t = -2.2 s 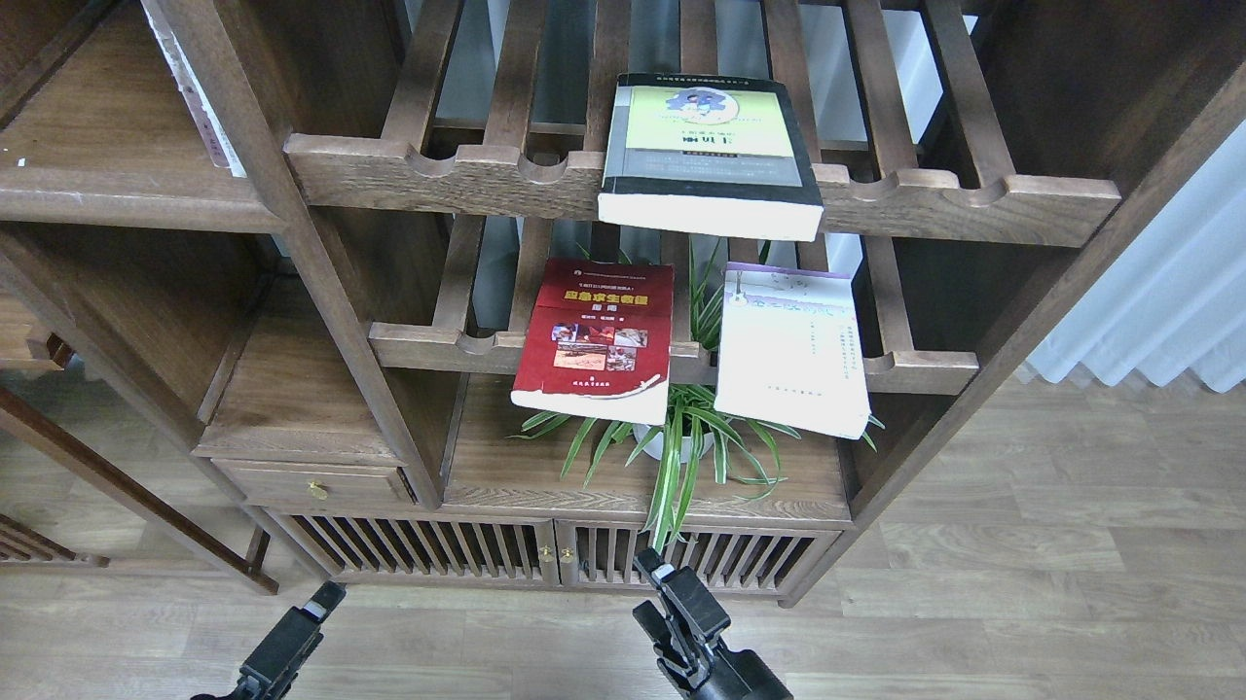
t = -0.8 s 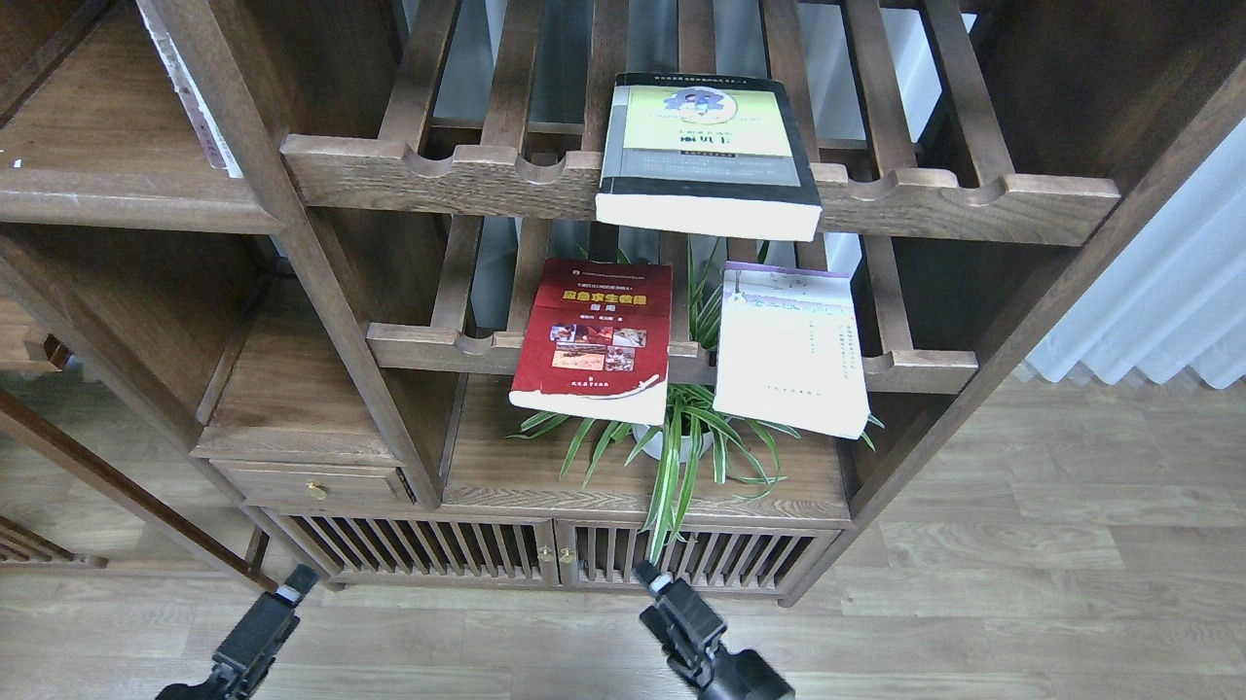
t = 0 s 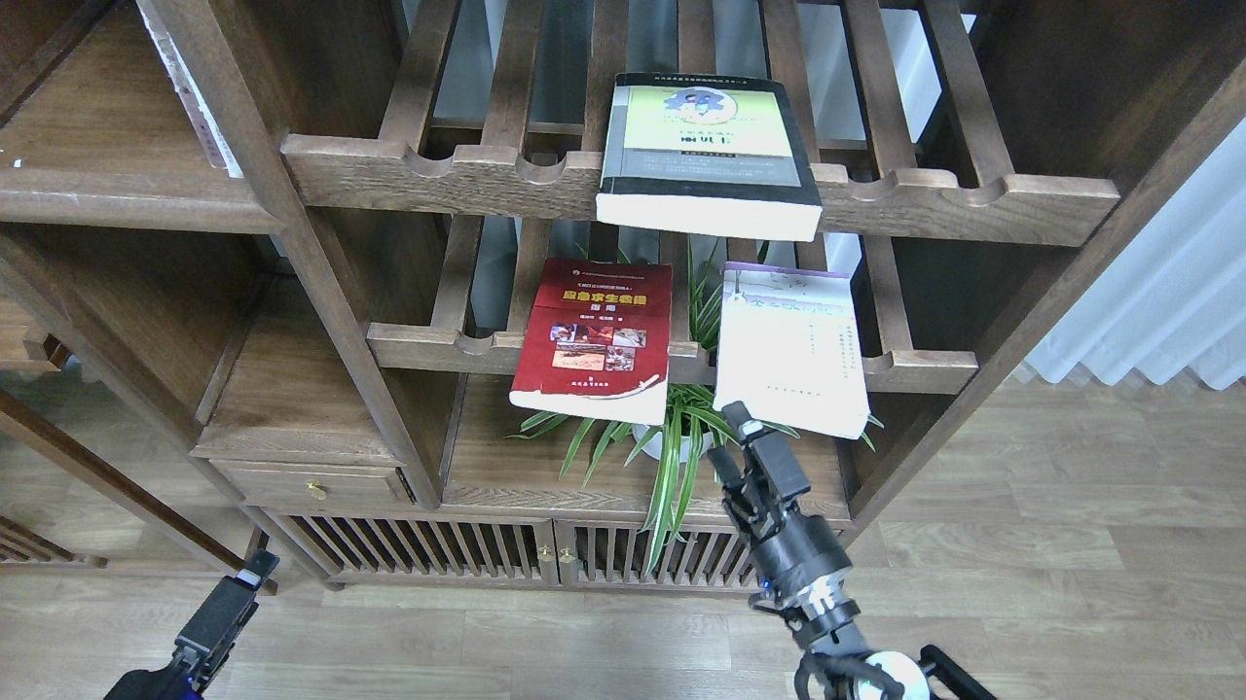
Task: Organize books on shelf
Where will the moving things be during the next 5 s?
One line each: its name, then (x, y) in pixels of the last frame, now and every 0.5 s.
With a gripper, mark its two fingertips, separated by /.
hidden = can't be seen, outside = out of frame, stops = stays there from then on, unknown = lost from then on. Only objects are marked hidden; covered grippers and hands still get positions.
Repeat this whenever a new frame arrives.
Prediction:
pale lavender book: (790, 348) (789, 345) (781, 354) (732, 458) (658, 575) (602, 630) (564, 660) (557, 669) (558, 676) (490, 667) (333, 598)
robot's left gripper: (237, 549)/(317, 596) (230, 546)/(310, 593) (220, 547)/(301, 593) (175, 573)/(255, 616) (245, 588)/(320, 631) (371, 640)/(436, 693) (469, 638)/(531, 690) (515, 664)/(521, 668) (514, 668)/(517, 671) (475, 666)/(478, 669) (292, 579)/(297, 582)
robot's right gripper: (775, 400)/(698, 426) (812, 382)/(787, 385) (797, 387)/(793, 388) (754, 507)/(750, 508) (690, 597)/(686, 599) (616, 680)/(611, 684) outside outside outside (629, 695)/outside (647, 657)/outside

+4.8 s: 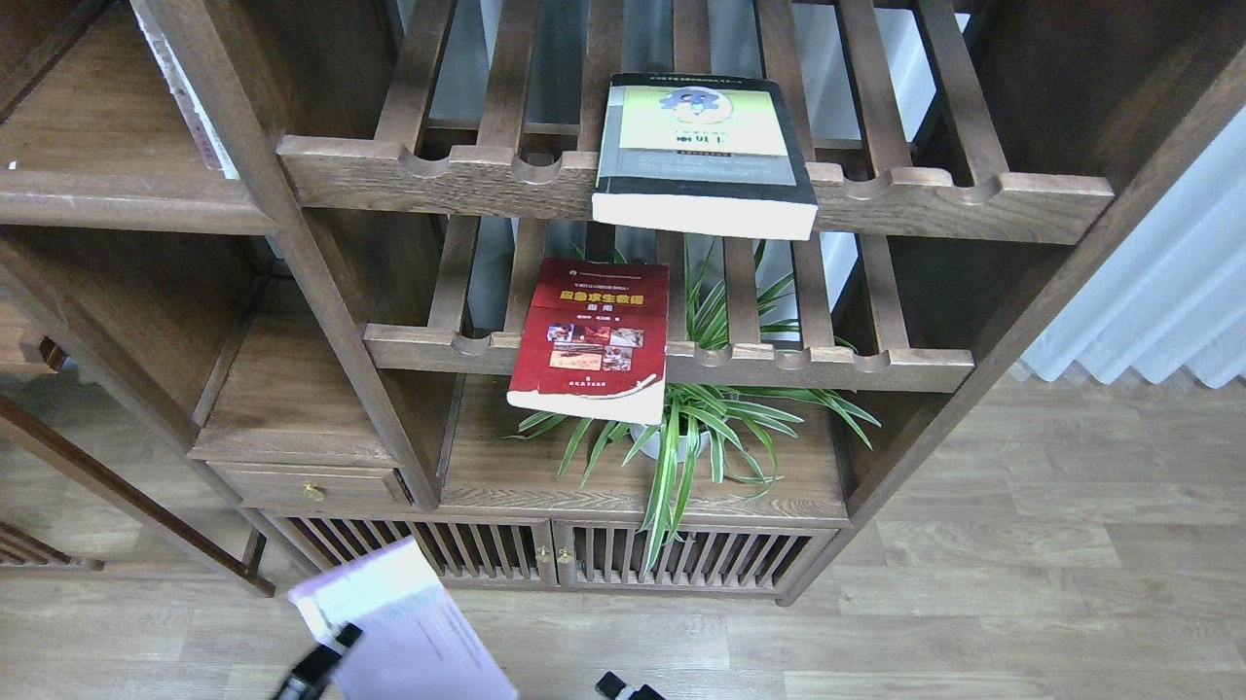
pale lavender book: (405, 649) (226, 521) (0, 288) (3, 47) hidden hidden (146, 39) (128, 47) (121, 53) stops
robot's left gripper: (378, 635)/(382, 638) (162, 469)/(167, 471) outside outside outside outside outside outside outside/(7, 44) outside/(106, 289) (14, 280)/(132, 339)
robot's right gripper: (641, 679)/outside (649, 639)/outside (664, 654)/outside (665, 659)/outside (666, 676)/outside (665, 673)/outside (668, 656)/outside (694, 619)/(633, 668) (696, 592)/(633, 636) (760, 453)/(686, 482) (839, 329)/(753, 359)

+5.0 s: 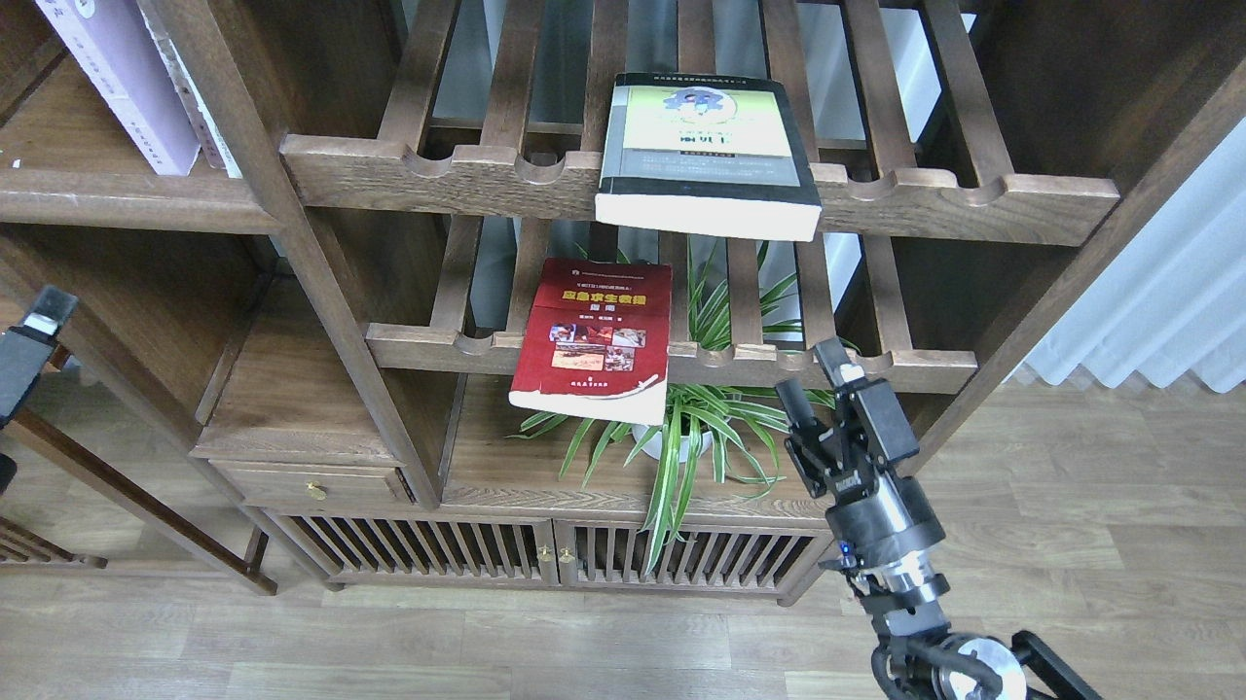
black and green book: (709, 152) (709, 152) (708, 151) (699, 140) (699, 140) (702, 139) (719, 133) (746, 238) (782, 344) (816, 454) (806, 518)
robot's left gripper: (15, 281)/(132, 340) (21, 303)/(135, 361) (7, 310)/(122, 365) (0, 309)/(116, 365) outside/(115, 364) outside/(112, 367) outside/(107, 372) (13, 347)/(120, 399) (44, 361)/(145, 414) (75, 376)/(172, 428) (150, 434)/(230, 490)
robot's right gripper: (839, 327)/(753, 357) (777, 236)/(675, 284) (758, 157)/(644, 218) (731, 175)/(630, 233) (725, 154)/(625, 212) (700, 166)/(668, 182) (704, 186)/(701, 188) (722, 337)/(719, 339) (789, 448)/(785, 449) (847, 518)/(844, 519) (864, 566)/(860, 567)

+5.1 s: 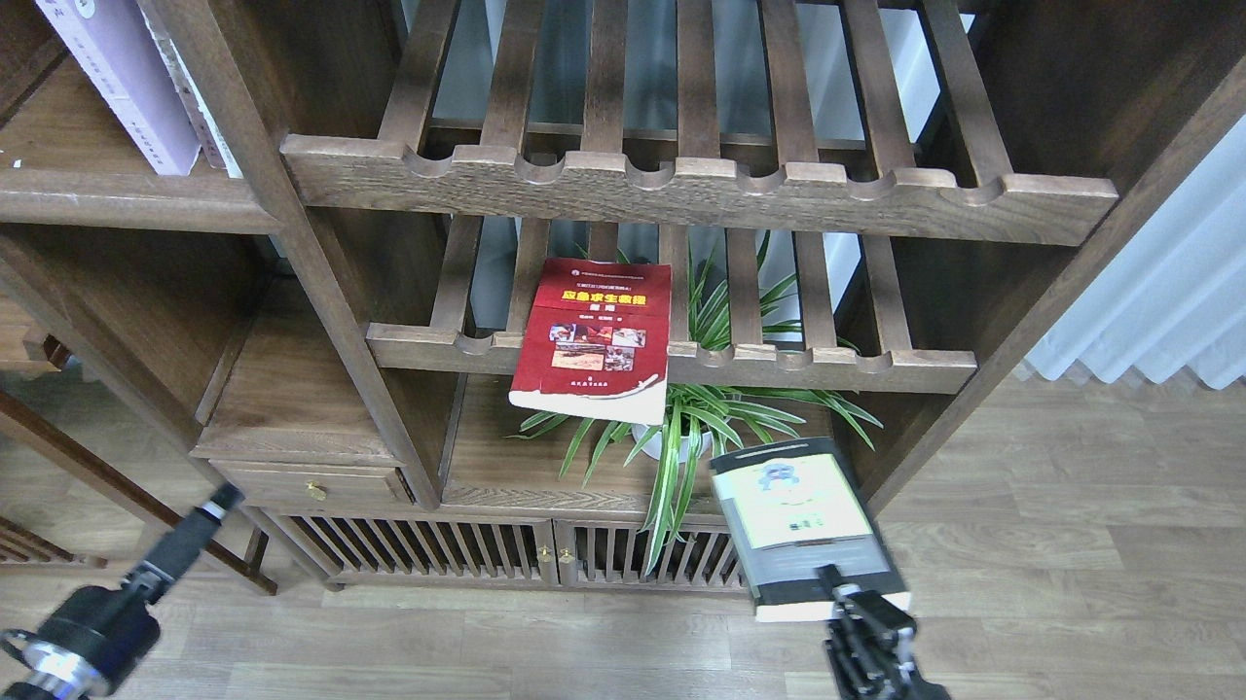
black and green book: (804, 529) (683, 548) (584, 597) (558, 615) (554, 620) (555, 622) (547, 626) (449, 591) (256, 450) (43, 286) (1, 81)
robot's left gripper: (173, 457)/(249, 513) (311, 555)/(374, 614) (408, 587)/(472, 640) (491, 600)/(553, 652) (523, 598)/(554, 620) (541, 605)/(543, 607) (531, 613)/(531, 613) (407, 548)/(407, 548) (150, 406)/(152, 406) outside outside
robot's right gripper: (847, 574)/(844, 575) (693, 593)/(689, 595) (612, 640)/(608, 643) (584, 666)/(581, 669) (578, 680)/(574, 684) (581, 680)/(577, 684) (603, 662)/outside (612, 662)/outside (608, 670)/outside (609, 681)/outside (610, 689)/outside

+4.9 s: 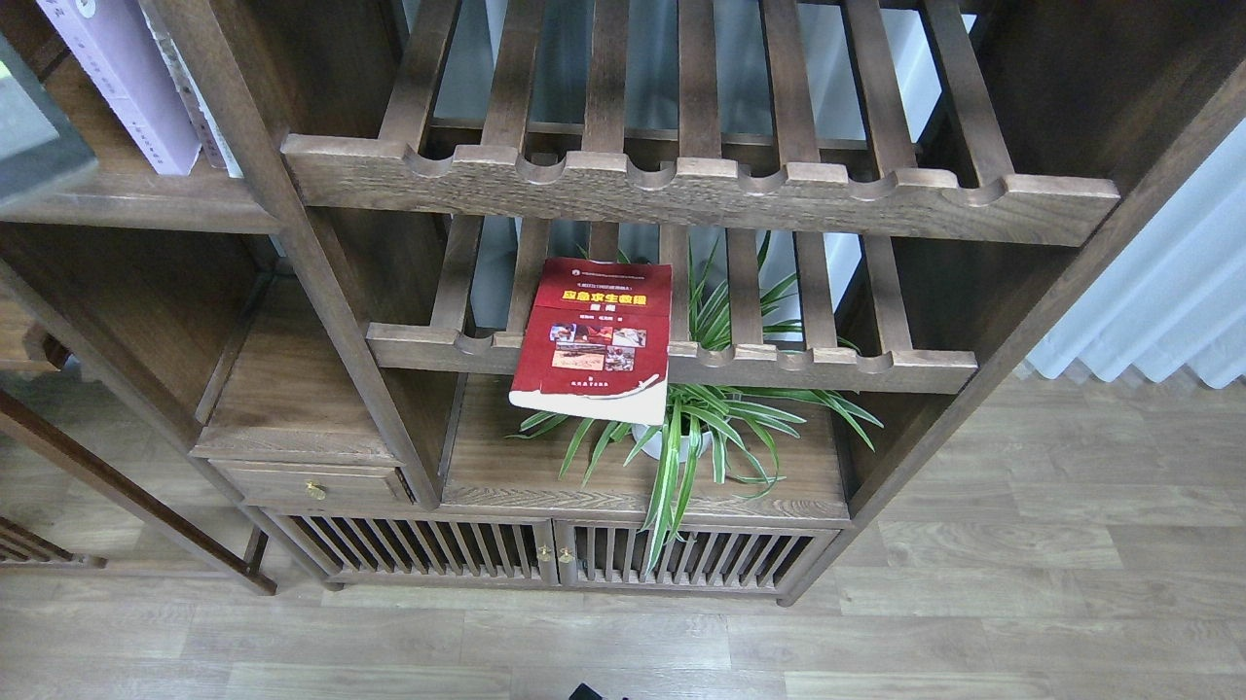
pale lavender book: (115, 58) (115, 58) (115, 58) (135, 58) (126, 58) (140, 58) stops
black and green book: (0, 97) (4, 10) hidden (51, 0) (87, 40) (101, 51) stops
robot's left gripper: outside outside outside outside outside outside outside/(78, 232) (57, 381)/(152, 439) (47, 424)/(140, 478) (27, 438)/(124, 489) (18, 444)/(116, 494)
robot's right gripper: (610, 686)/outside (611, 698)/outside outside outside outside (627, 687)/outside (642, 620)/(576, 673) (661, 507)/(594, 552) (647, 439)/(582, 493) (647, 368)/(580, 422) (651, 339)/(590, 387)

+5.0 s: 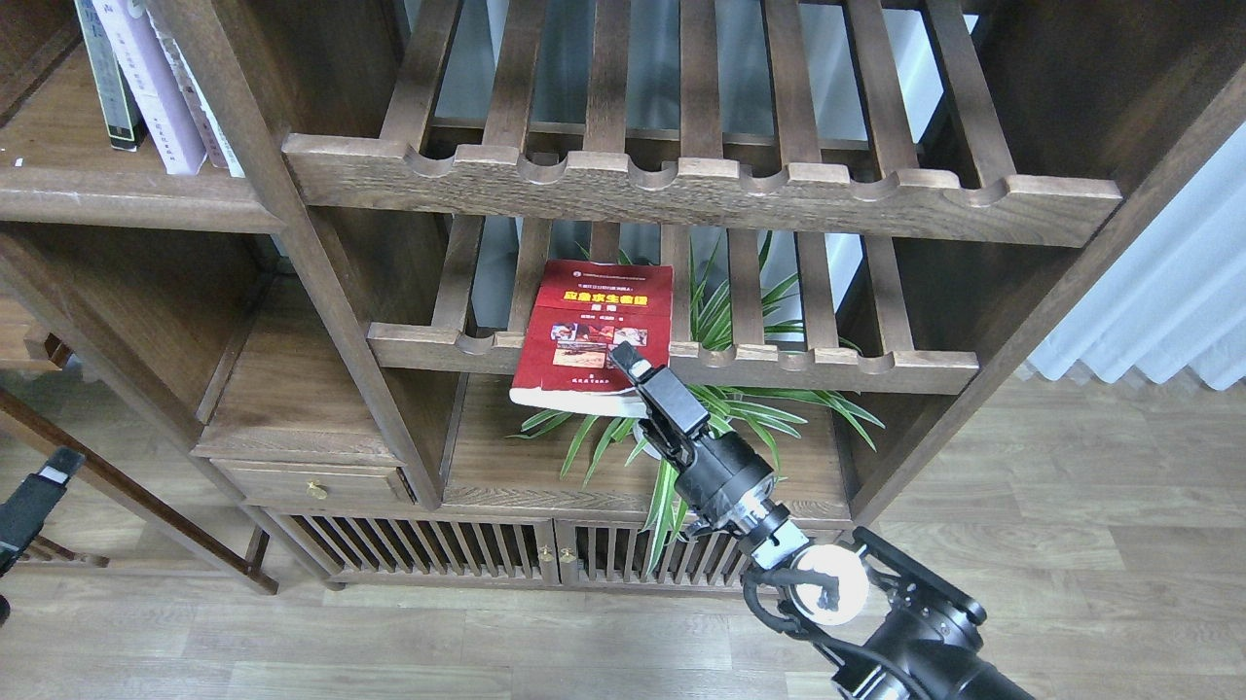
red book: (596, 336) (597, 335) (603, 333) (558, 445) (523, 552) (506, 583) (510, 589) (493, 594) (468, 599) (399, 557) (112, 327)
robot's left gripper: (18, 444)/(116, 494) (16, 448)/(113, 497) (15, 452)/(113, 501) (169, 505)/(249, 552) (315, 546)/(380, 598) (422, 562)/(480, 617) (497, 560)/(529, 588) (512, 571)/(520, 578) (468, 585)/(472, 590) (364, 522)/(367, 525) (59, 274)/(65, 279)
robot's right gripper: (651, 340)/(590, 388) (644, 354)/(615, 376) (640, 377)/(637, 380) (602, 487)/(599, 490) (572, 571)/(569, 575) (552, 609)/(549, 613) (548, 627)/(545, 632) (552, 625)/(548, 630) (566, 608)/(543, 639) (589, 588)/(536, 668) (600, 607)/(549, 687)

